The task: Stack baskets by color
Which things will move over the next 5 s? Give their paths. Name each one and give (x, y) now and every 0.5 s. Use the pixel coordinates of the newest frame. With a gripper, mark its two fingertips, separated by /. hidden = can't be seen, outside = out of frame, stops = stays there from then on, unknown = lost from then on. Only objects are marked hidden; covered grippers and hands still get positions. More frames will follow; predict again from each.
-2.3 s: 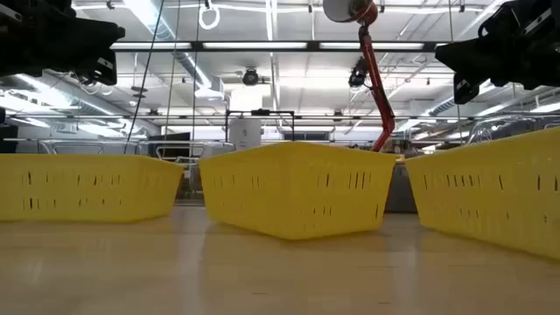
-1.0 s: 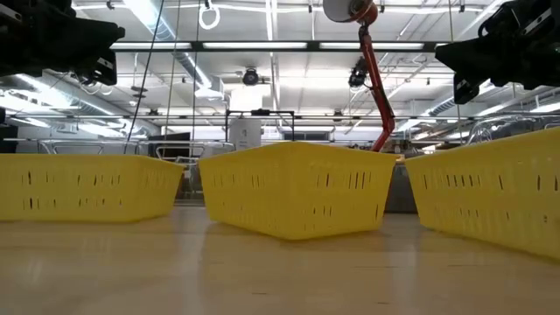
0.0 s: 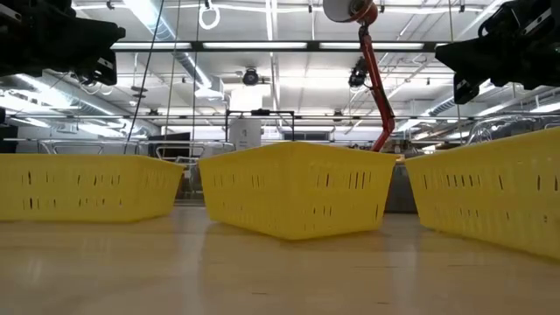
gray mesh basket: (390, 182) (390, 182) (390, 182) (390, 182) (390, 182) (390, 182) (390, 182) (390, 182) (380, 170) (353, 140) (327, 111)
robot's right gripper: (433, 54)/(432, 56) (433, 54)/(432, 56) (433, 23)/(431, 26) (440, 3)/(439, 6) (391, 67)/(391, 69) (374, 113)/(373, 117) (379, 152)/(375, 156) (393, 188)/(388, 188) (398, 196)/(398, 196) (387, 160)/(386, 160) (340, 99)/(340, 100)

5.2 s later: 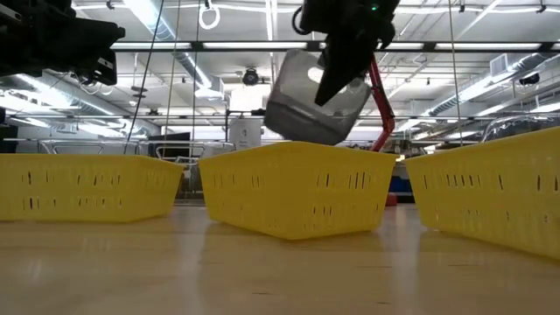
gray mesh basket: (317, 99) (308, 120) (304, 142) (298, 171) stops
robot's right gripper: (316, 105)/(316, 106) (290, 136)/(290, 136) (301, 148)/(301, 148) (298, 137)/(299, 140) (295, 126)/(297, 128) (308, 138)/(309, 137) (339, 154)/(332, 152) (336, 167)/(325, 164) (333, 177)/(329, 176) (332, 169)/(332, 169) (324, 144)/(323, 144)

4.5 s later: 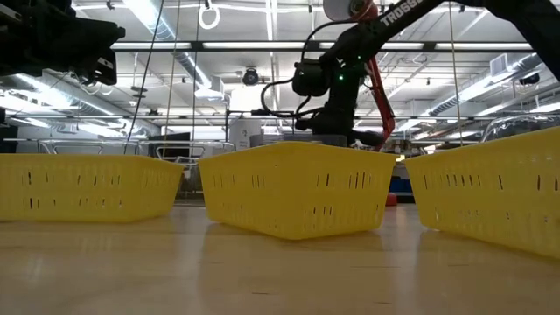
gray mesh basket: hidden (282, 137) (270, 107) (278, 109) (281, 117) (281, 120) (281, 122) (282, 124) stops
robot's right gripper: (332, 169)/(332, 169) (324, 144)/(323, 144) (317, 108)/(317, 107) (344, 105)/(343, 105) (346, 125)/(345, 124) (348, 133)/(341, 130) (359, 123)/(341, 117) (282, 40)/(289, 50) (236, 38)/(250, 58) (231, 84)/(249, 95) (245, 100)/(247, 101)

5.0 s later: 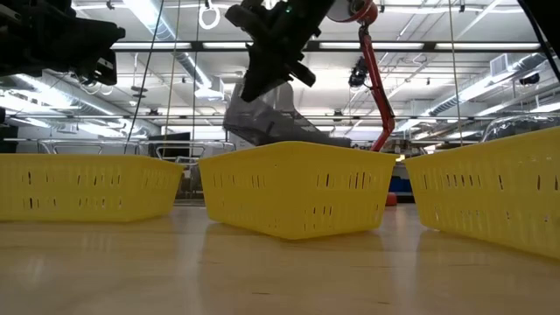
gray mesh basket: (283, 126) (280, 112) (281, 89) (287, 88) (298, 115) (302, 124) (305, 137) (307, 147) stops
robot's left gripper: (120, 32)/(116, 29) (119, 31)/(116, 29) (119, 31)/(117, 29) (119, 31)/(116, 29) (119, 31)/(116, 29) (120, 32)/(116, 29) (120, 31)/(116, 29) (119, 31)/(117, 29) (119, 31)/(117, 29) (119, 31)/(117, 29) (118, 15)/(115, 11)
robot's right gripper: (245, 100)/(247, 101) (258, 89)/(258, 89) (265, 61)/(265, 61) (281, 60)/(281, 60) (311, 110)/(311, 110) (314, 118)/(313, 118) (313, 116)/(311, 119) (318, 82)/(318, 87) (344, 60)/(342, 65) (348, 58)/(346, 65) (340, 10)/(336, 22)

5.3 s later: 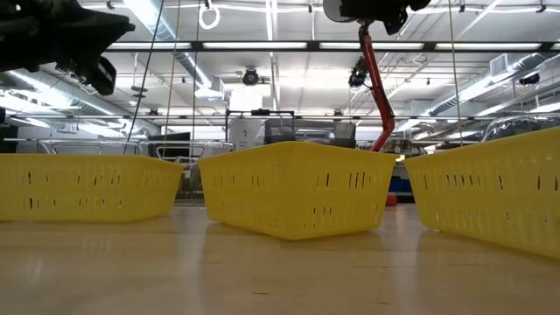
yellow plastic basket: (86, 187) (86, 187) (86, 187) (86, 187) (86, 187) (83, 174) (75, 178) (72, 187) (114, 155) (184, 103) (243, 71)
robot's left gripper: (130, 25)/(128, 22) (131, 57)/(127, 51) (113, 97)/(105, 88) (92, 84)/(71, 64) (114, 122)/(102, 116) (135, 167)/(127, 168) (117, 185)/(108, 187) (115, 184)/(111, 184) (110, 170)/(110, 170) (199, 78)/(198, 77) (278, 35)/(277, 35)
robot's right gripper: (341, 3)/(338, 14) (339, 9)/(337, 18) (339, 10)/(337, 19) (341, 13)/(338, 22) (341, 13)/(338, 22) (344, 7)/(341, 17) (344, 6)/(340, 16) (344, 6)/(340, 15) (344, 6)/(340, 16) (345, 9)/(341, 18) (362, 29)/(360, 34)

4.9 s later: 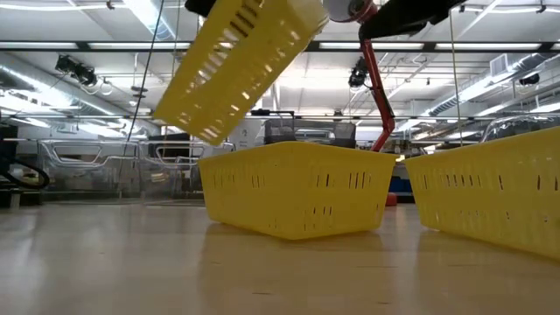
yellow plastic basket: (240, 61) (255, 109) (267, 144) (260, 143) (253, 141) (247, 140) (229, 116) (236, 147) (229, 112) (223, 115) (222, 159)
yellow plastic basket: (297, 189) (277, 185) (264, 190) (260, 189) (255, 189) (250, 188) (233, 188) (234, 188) (232, 187) (228, 186) (222, 186)
robot's left gripper: (268, 41)/(266, 41) (280, 83)/(279, 84) (289, 92)/(269, 101) (287, 92)/(268, 98) (286, 130)/(275, 133) (270, 130)/(270, 130) (261, 128)/(256, 127) (275, 130)/(258, 128) (249, 124)/(247, 123) (246, 125)/(245, 125) (262, 130)/(249, 123)
robot's right gripper: (361, 33)/(359, 37) (364, 27)/(361, 32) (363, 26)/(361, 31) (362, 22)/(360, 28) (361, 21)/(359, 27) (361, 19)/(359, 26) (360, 19)/(358, 25) (361, 18)/(359, 25) (360, 16)/(358, 23) (360, 13)/(357, 20) (360, 10)/(357, 18)

